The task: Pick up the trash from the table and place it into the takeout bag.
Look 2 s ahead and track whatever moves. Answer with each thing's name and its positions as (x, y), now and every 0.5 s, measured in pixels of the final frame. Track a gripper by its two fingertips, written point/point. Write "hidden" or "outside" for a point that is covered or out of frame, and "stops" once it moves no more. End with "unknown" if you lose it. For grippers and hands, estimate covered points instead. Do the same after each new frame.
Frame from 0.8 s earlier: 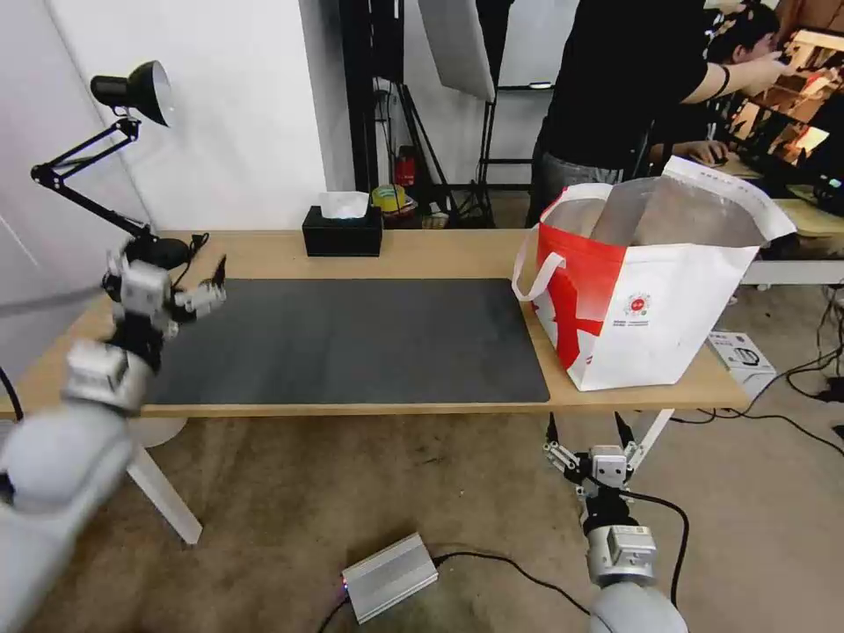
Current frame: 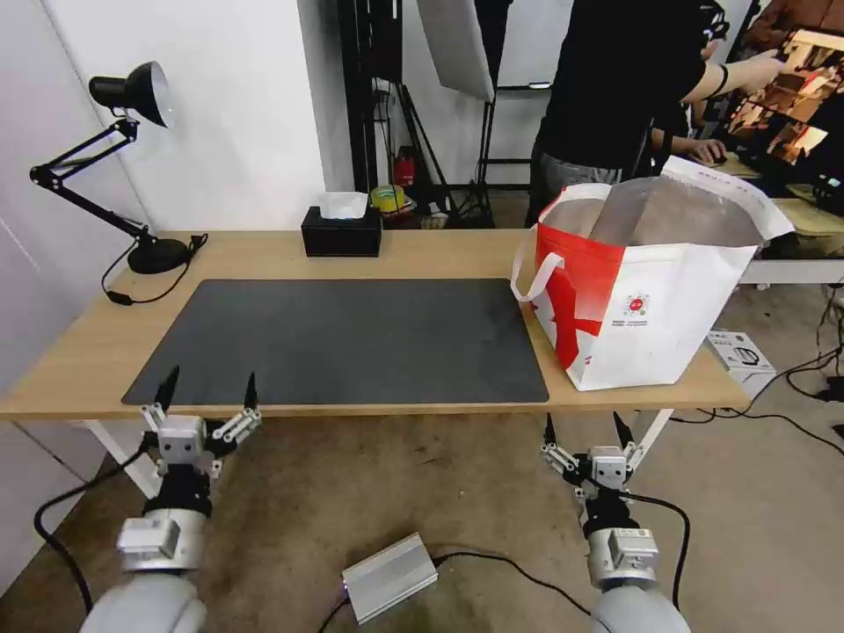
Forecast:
robot's left gripper: (176, 373)/(254, 378) (186, 406)/(264, 408) (189, 428)/(267, 427) stops

